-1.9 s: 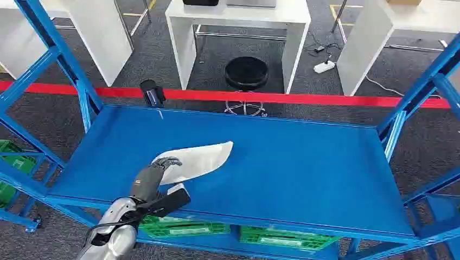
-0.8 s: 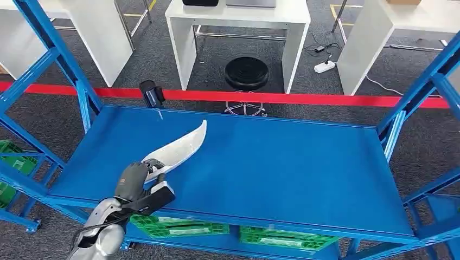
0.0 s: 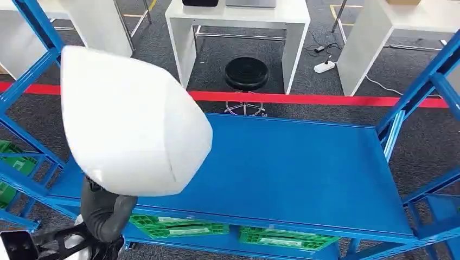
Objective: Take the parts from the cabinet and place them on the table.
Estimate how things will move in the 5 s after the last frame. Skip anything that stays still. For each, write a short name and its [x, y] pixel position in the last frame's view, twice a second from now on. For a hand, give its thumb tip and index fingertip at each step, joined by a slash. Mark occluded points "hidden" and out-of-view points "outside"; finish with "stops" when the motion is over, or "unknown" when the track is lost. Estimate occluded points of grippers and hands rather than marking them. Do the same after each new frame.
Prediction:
white curved mirror cover: [132, 122] [105, 149] [101, 152] [88, 139] [89, 126] [97, 118] [128, 120] [155, 108] [169, 92] [174, 92] [175, 91]
left robot hand: [134, 180]/[125, 167] [119, 210]/[109, 196] [116, 213]/[106, 199] [111, 200]/[101, 186] [116, 190]/[106, 176] [121, 181]/[112, 168] [132, 178]/[124, 164] [142, 169]/[136, 154] [149, 160]/[143, 146] [150, 160]/[145, 146] [151, 159]/[147, 145]

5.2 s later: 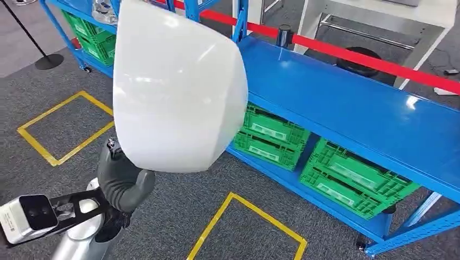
white curved mirror cover: [177, 88] [164, 93] [153, 96] [145, 93] [144, 92] [156, 93] [178, 106] [196, 129] [206, 133] [217, 138] [224, 138]
left robot hand: [152, 158]/[149, 144] [145, 162]/[140, 148] [138, 165]/[132, 151] [137, 161]/[130, 146] [137, 159]/[130, 144] [141, 159]/[136, 146] [147, 171]/[145, 161] [151, 188]/[149, 181] [155, 189]/[157, 184] [160, 190]/[164, 187] [163, 189]/[169, 187]

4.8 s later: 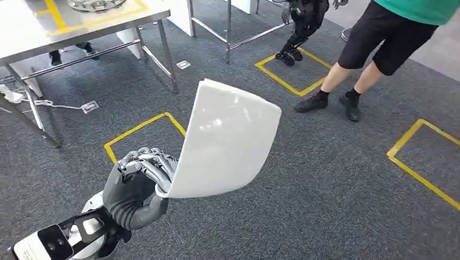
white curved mirror cover: [223, 141] [226, 133] [228, 126] [218, 121] [208, 128] [222, 135] [198, 133] [172, 127] [171, 120] [172, 124] [197, 157]
left robot hand: [163, 191]/[169, 189] [163, 186]/[169, 184] [163, 181]/[169, 179] [155, 180]/[160, 173] [149, 184]/[153, 176] [157, 185]/[164, 181] [150, 189]/[151, 179] [141, 183]/[136, 170] [145, 177]/[140, 163] [144, 179]/[140, 167] [152, 199]/[155, 193]

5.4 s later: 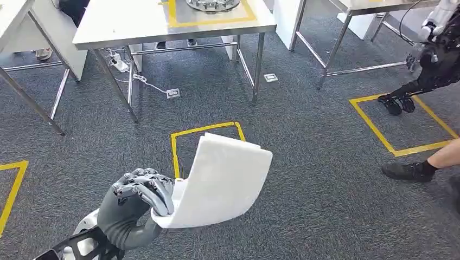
white curved mirror cover: [218, 184] [232, 167] [221, 153] [211, 154] [201, 155] [196, 150] [211, 126] [211, 139] [212, 152] [219, 162] [221, 157]
left robot hand: [157, 215]/[166, 213] [168, 205]/[176, 202] [161, 192]/[169, 192] [154, 194]/[161, 193] [148, 196]/[154, 194] [144, 192]/[150, 191] [152, 171]/[158, 169] [152, 181]/[159, 179] [152, 190]/[160, 190] [154, 199]/[162, 198] [154, 197]/[163, 195]

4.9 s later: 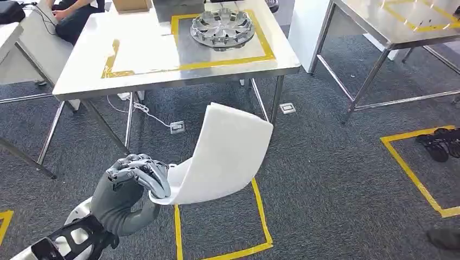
white curved mirror cover: [220, 158] [224, 153] [231, 147] [235, 148] [236, 147] [235, 146] [233, 145] [225, 148] [222, 153] [218, 156] [217, 154]
left robot hand: [154, 198]/[162, 196] [157, 194]/[165, 192] [161, 189]/[169, 187] [164, 191]/[173, 190] [165, 191]/[173, 189] [164, 190]/[172, 188] [164, 189]/[172, 188] [160, 190]/[168, 189] [159, 193]/[167, 192] stops

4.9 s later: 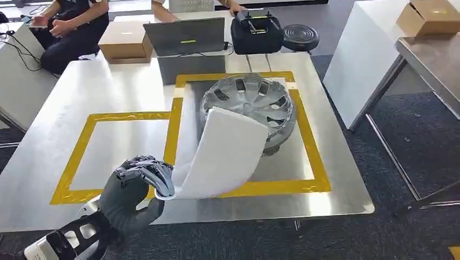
white curved mirror cover: [219, 156] [207, 149] [194, 141] [167, 141] [130, 145] [125, 152] [127, 154] [126, 154] [123, 154] [118, 152] [112, 143]
left robot hand: [159, 197]/[167, 195] [159, 190]/[166, 186] [159, 183]/[166, 177] [145, 177]/[149, 170] [120, 171]/[122, 164] [119, 174]/[121, 166] [114, 176]/[100, 155] [62, 193]/[61, 145] [0, 216]/[32, 143] [4, 218]/[44, 144] [12, 215]/[53, 142]

